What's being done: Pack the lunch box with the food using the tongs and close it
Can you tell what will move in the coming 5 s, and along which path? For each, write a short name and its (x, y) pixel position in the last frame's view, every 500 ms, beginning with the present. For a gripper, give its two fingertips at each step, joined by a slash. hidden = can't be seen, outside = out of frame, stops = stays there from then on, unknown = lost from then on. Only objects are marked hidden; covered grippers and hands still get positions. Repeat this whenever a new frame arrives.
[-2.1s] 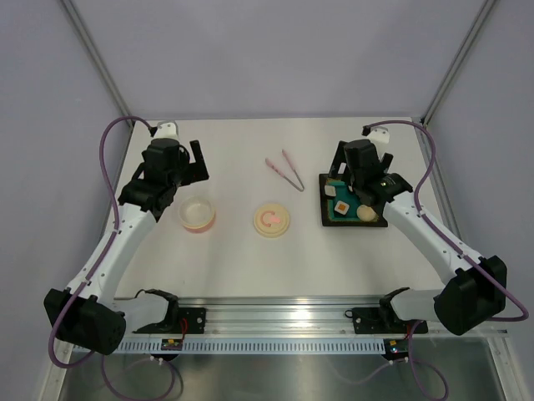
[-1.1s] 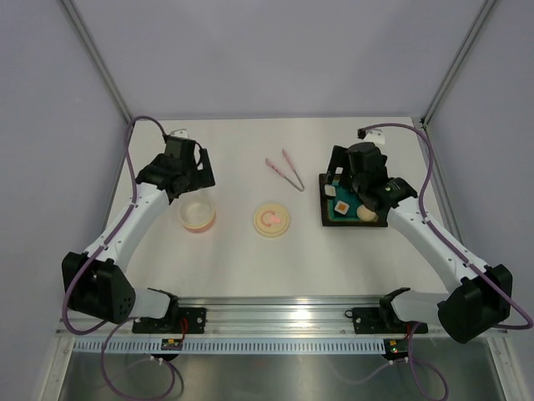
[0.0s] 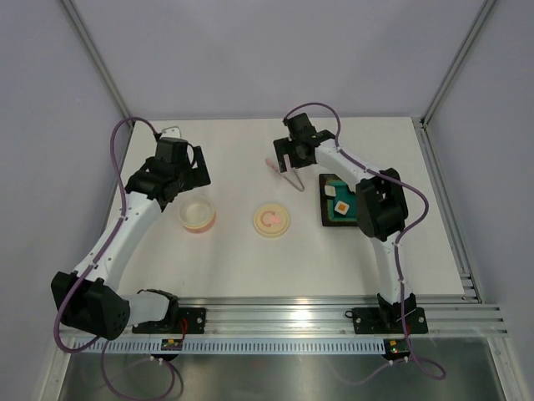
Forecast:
pink-tipped metal tongs: (285, 170) (285, 170) (284, 170) (283, 170) (286, 169) (294, 167) (337, 174) (355, 201) (359, 209) (367, 215) (369, 220)
robot's right gripper: (284, 169)/(307, 163) (283, 180)/(303, 172) (285, 180)/(293, 176) (281, 181)/(297, 175) (288, 179)/(291, 177) (292, 172)/(293, 172) (341, 182)/(342, 182) (354, 206)/(355, 206) (352, 217)/(361, 219) (364, 219)/(373, 222) (363, 226)/(374, 230)

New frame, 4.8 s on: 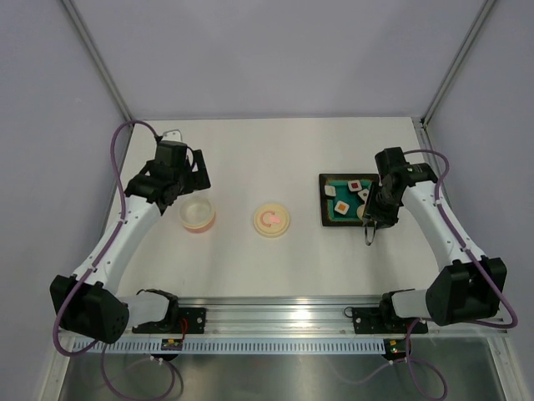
round pink lunch box: (198, 215) (198, 215) (198, 215) (198, 215) (198, 215) (198, 215) (198, 215) (198, 214) (200, 213) (221, 197) (244, 180)
round beige bun: (366, 213) (366, 213) (366, 213) (366, 212) (365, 211) (366, 208) (367, 202) stops
robot's left gripper: (174, 186)/(204, 180) (176, 188)/(206, 181) (177, 188)/(207, 182) (177, 189)/(207, 182) (177, 189)/(207, 182) (178, 189)/(207, 182) (171, 202)/(199, 193) (168, 224)/(183, 214) (177, 225)/(188, 214) (205, 210)/(217, 199) (236, 180)/(251, 173)

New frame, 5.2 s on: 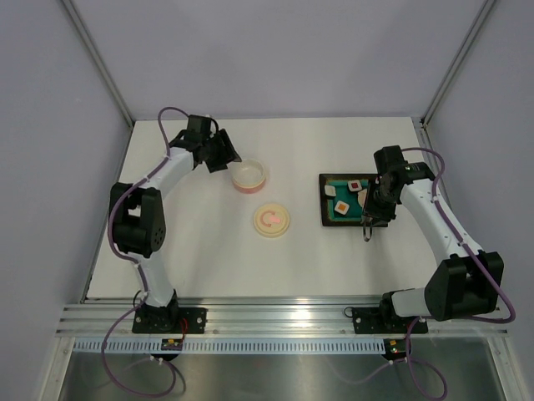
pink-tipped metal tongs: (367, 214) (367, 209) (362, 197) (348, 188) (331, 192) (319, 196) (302, 206) (300, 209) (303, 206) (329, 194) (385, 206)
round pink lunch box: (249, 176) (252, 179) (259, 188) (263, 196) (271, 197) (289, 200) stops
round cream lid with pink tab: (271, 220) (271, 220) (273, 223) (275, 229) (276, 230) stops
round beige bun: (366, 198) (366, 192) (362, 177) (346, 167) (326, 173) (312, 177) (292, 189) (290, 197) stops
robot's left gripper: (227, 166)/(240, 160) (228, 165)/(235, 161) (252, 180)/(259, 176) (224, 189)/(231, 184) (245, 197)/(253, 193) (262, 200)/(270, 198) (238, 192)/(249, 189) (229, 191)/(239, 187) (228, 191)/(239, 187) stops
robot's right gripper: (364, 221)/(370, 223) (364, 214)/(371, 216) (363, 198)/(369, 200) (349, 195)/(356, 196) (330, 198)/(337, 199) (317, 201)/(323, 202) (300, 211)/(306, 210) (297, 215)/(306, 214) (298, 212)/(306, 212) (321, 196)/(327, 197) (382, 213)/(387, 215)

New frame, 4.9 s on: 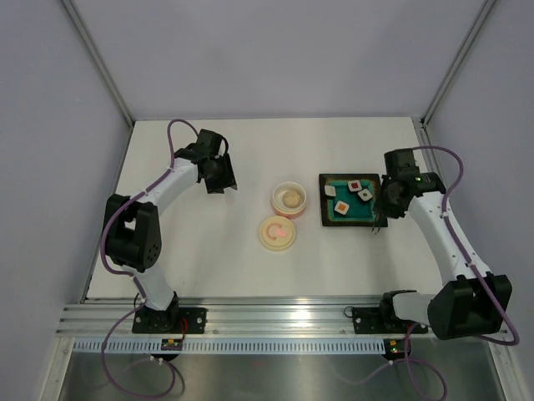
pink-tipped metal tongs: (383, 209) (401, 188) (403, 181) (402, 186) (402, 191) (402, 190) (402, 190) hidden hidden (402, 190) (402, 190)
robot's left gripper: (224, 191)/(235, 187) (225, 191)/(236, 187) (225, 191)/(237, 187) (224, 189)/(236, 186) (224, 189)/(236, 186) (230, 198)/(243, 196) (244, 220)/(259, 222) (265, 219)/(284, 229) (265, 226)/(284, 235) (268, 228)/(287, 237) (268, 228)/(289, 238)
robot's right gripper: (377, 212)/(383, 214) (396, 194)/(400, 196) (400, 183)/(404, 184) (395, 197)/(406, 199) (395, 193)/(411, 195) (349, 172)/(367, 174) (313, 212)/(332, 214) (352, 201)/(373, 208) (351, 206)/(373, 212) (349, 209)/(370, 215) (348, 211)/(369, 217)

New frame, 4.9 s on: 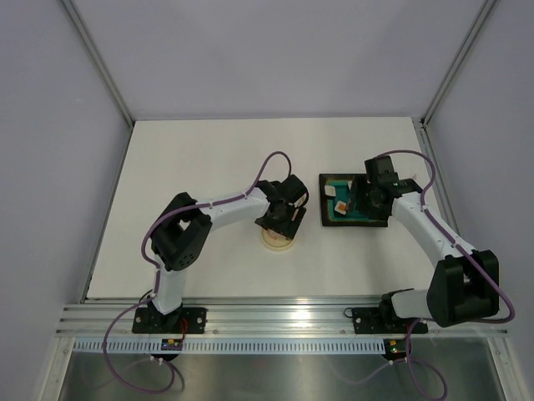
round cream lid with pink tab: (278, 233) (279, 233) (279, 233) (279, 233) (279, 233) (278, 233) (278, 233) (278, 233) (277, 233) (274, 233) (275, 220)
robot's left gripper: (268, 229)/(289, 238) (268, 229)/(290, 238) (268, 224)/(291, 233) (270, 223)/(293, 231) (270, 227)/(293, 234) (269, 227)/(292, 234) (266, 227)/(291, 235) (267, 228)/(290, 234) (268, 228)/(288, 234) (266, 229)/(285, 234) (267, 215)/(286, 222)

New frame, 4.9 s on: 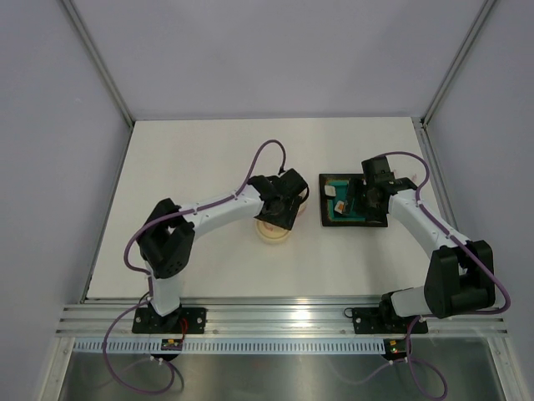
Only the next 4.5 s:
round cream lid with pink tab: (274, 226) (288, 186) (289, 191) (289, 195) stops
robot's left gripper: (265, 219)/(285, 226) (278, 180)/(298, 186) (280, 187)/(299, 194) (281, 190)/(299, 197) (281, 190)/(299, 197) (279, 187)/(303, 196) (290, 179)/(290, 179) (295, 184)/(295, 184) (291, 178)/(291, 178) (288, 195)/(288, 195)
robot's right gripper: (345, 213)/(365, 218) (350, 207)/(371, 214) (352, 208)/(373, 215) (352, 209)/(374, 216) (352, 209)/(373, 216) (350, 209)/(371, 215) (345, 202)/(353, 204) stops

